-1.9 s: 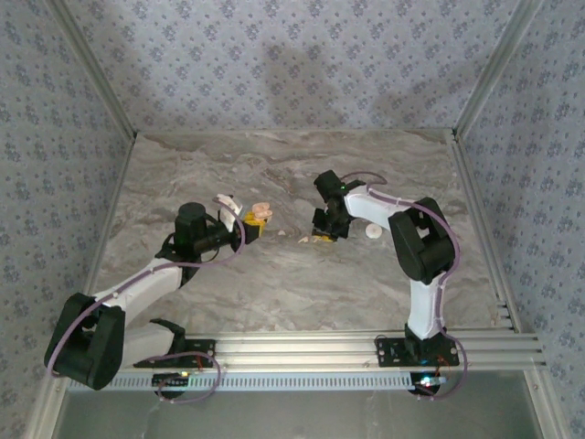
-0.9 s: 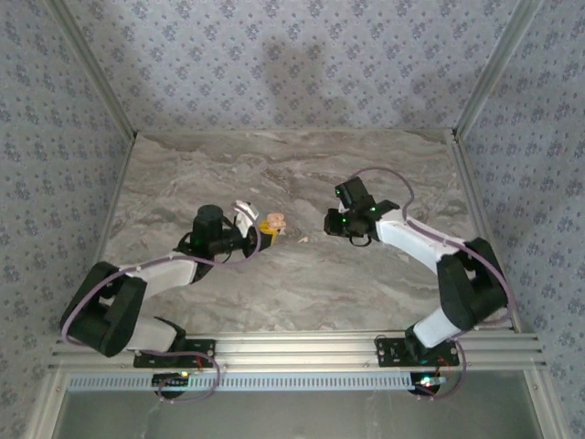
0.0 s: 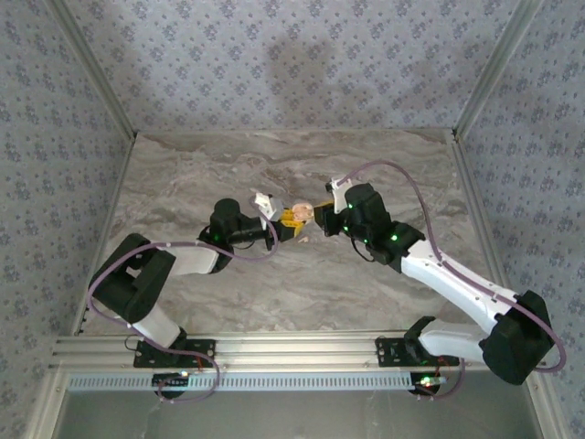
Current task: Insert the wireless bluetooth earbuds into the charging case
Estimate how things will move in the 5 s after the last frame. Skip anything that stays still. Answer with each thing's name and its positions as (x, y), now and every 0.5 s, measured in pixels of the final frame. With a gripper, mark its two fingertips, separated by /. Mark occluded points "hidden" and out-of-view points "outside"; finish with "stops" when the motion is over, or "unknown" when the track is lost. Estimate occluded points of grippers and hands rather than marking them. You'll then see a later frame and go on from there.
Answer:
pink charging case: (303, 213) (303, 213) (302, 212) (301, 211) (301, 211) (300, 209) (300, 209) (299, 205) (299, 204) stops
pink earbud: hidden (311, 212) (308, 211) (306, 210) (303, 211) (305, 209) (303, 208) stops
robot's right gripper: (316, 209)/(321, 207) (313, 209)/(318, 206) (312, 208)/(317, 205) (310, 207)/(315, 205) (308, 210)/(314, 207) (313, 204)/(318, 200) (310, 202)/(315, 198) (309, 202)/(314, 198) (309, 200)/(314, 196) (309, 203)/(315, 199) (300, 212)/(314, 199)

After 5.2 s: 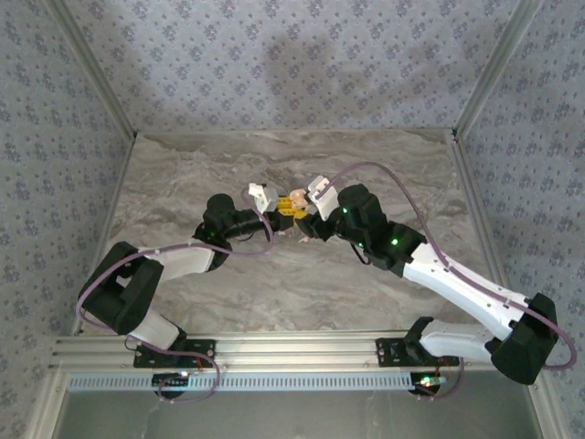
pink charging case: (299, 199) (300, 199) (301, 199) (300, 199) (299, 200) (299, 200) (299, 200) (298, 200) (294, 200) (283, 198) (272, 197)
pink earbud: (302, 203) (303, 202) (303, 202) (303, 202) (302, 202) (301, 203) (300, 203) (300, 203) (296, 203) (286, 200) (276, 198)
robot's left gripper: (300, 205)/(302, 210) (299, 206)/(301, 211) (299, 205)/(301, 210) (299, 205)/(301, 211) (298, 206)/(300, 211) (298, 206)/(300, 211) (298, 207)/(300, 212) (297, 206)/(299, 211) (297, 207)/(299, 212) (288, 205)/(291, 210) (272, 203)/(275, 207)
robot's right gripper: (298, 213)/(313, 198) (303, 206)/(318, 195) (315, 194)/(322, 192) (311, 198)/(314, 197) (307, 201)/(310, 200) (303, 203)/(307, 201) (304, 203)/(309, 202) (308, 200)/(314, 199) (302, 200)/(305, 199) (305, 203)/(313, 202) (303, 223)/(314, 227)

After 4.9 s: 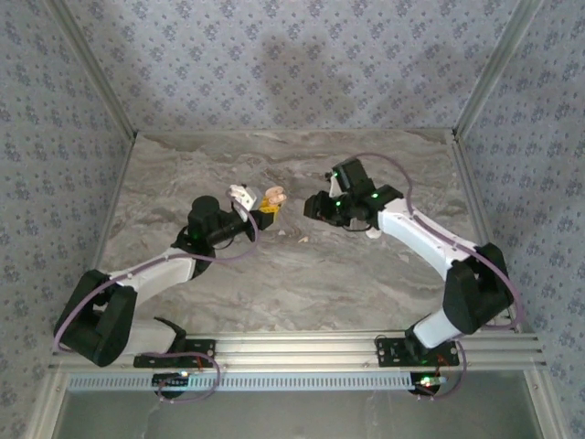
pink charging case: (275, 197) (270, 197) (267, 197) (266, 196) (265, 195) (264, 195) (264, 195) (264, 195) (265, 196) (277, 217) (291, 224)
pink earbud: (279, 198) (274, 198) (270, 198) (269, 198) (268, 197) (268, 197) (268, 197) (268, 197) (269, 198) (281, 218) (293, 226)
robot's left gripper: (274, 203)/(277, 207) (267, 203)/(271, 207) (266, 203)/(270, 207) (265, 203)/(269, 207) (264, 202)/(268, 206) (264, 202)/(268, 206) (264, 202)/(267, 206) (264, 202)/(267, 206) (264, 203)/(268, 207) (276, 224)/(280, 227) (291, 227)/(294, 230)
robot's right gripper: (306, 213)/(316, 216) (298, 242)/(310, 247) (295, 239)/(307, 244) (294, 228)/(306, 232) (302, 230)/(313, 233) (299, 233)/(309, 236) (296, 230)/(305, 232) (297, 229)/(305, 231) (300, 229)/(306, 230) (314, 225)/(320, 226) (311, 212)/(318, 212)

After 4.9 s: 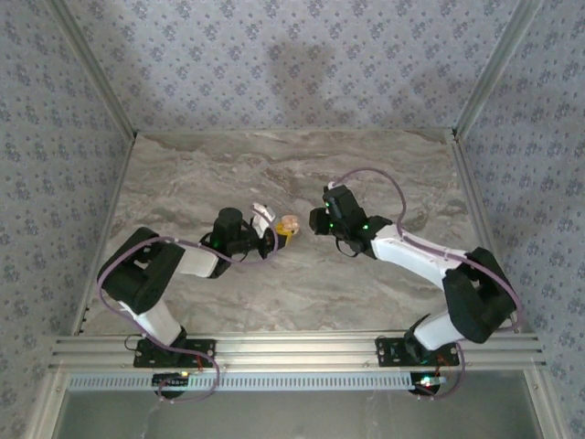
pink charging case: (290, 225) (296, 219) (297, 215) (297, 214) (296, 212) (296, 212) (296, 211) (295, 208) (296, 209) (299, 213) (299, 227)
pink earbud: (293, 226) hidden hidden hidden hidden hidden hidden hidden hidden (303, 218) (303, 232)
pink earbud: hidden hidden hidden hidden hidden hidden hidden hidden hidden (294, 218) (294, 232)
robot's left gripper: (288, 230)/(290, 233) (295, 223)/(297, 227) (295, 222)/(297, 226) (295, 218)/(298, 223) (295, 216)/(298, 221) (295, 217)/(297, 222) (294, 217)/(297, 221) (294, 214)/(296, 219) (294, 212)/(296, 217) (295, 215)/(297, 220) (295, 227)/(296, 234)
robot's right gripper: (314, 217)/(320, 217) (301, 212)/(308, 211) (297, 211)/(304, 210) (295, 210)/(302, 209) (293, 209)/(300, 208) (293, 212)/(299, 211) (292, 215)/(299, 213) (286, 213)/(300, 210) (297, 204)/(310, 202) (306, 208)/(320, 204) (311, 234)/(323, 206)

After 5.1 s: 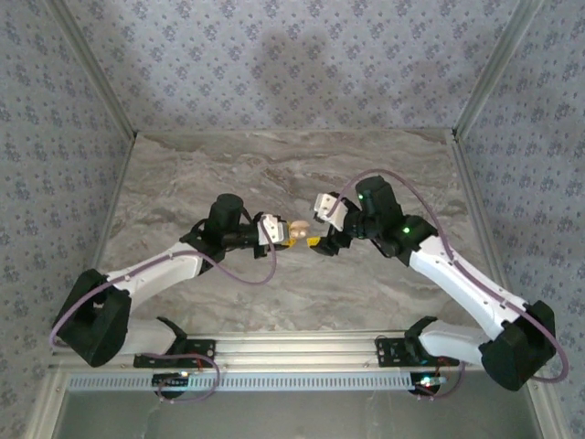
pink charging case: (299, 230) (298, 232) (298, 229) (296, 208) (305, 214) (313, 219) (319, 222) stops
robot's left gripper: (294, 232)/(295, 238) (294, 232)/(295, 239) (292, 228)/(293, 234) (293, 208)/(296, 211) (310, 206)/(314, 206) (322, 215)/(326, 213) (304, 227)/(319, 219) (243, 200)/(271, 193) (153, 222)/(186, 212) (161, 218)/(192, 213) (158, 217)/(189, 211)
robot's right gripper: (309, 239)/(318, 209) (301, 245)/(303, 217) (311, 254)/(312, 233) (330, 214)/(346, 206) (361, 198)/(377, 205) (369, 204)/(385, 213) (371, 207)/(387, 215) (383, 206)/(413, 216) (397, 217)/(429, 221) (385, 217)/(415, 217) (389, 209)/(420, 210)

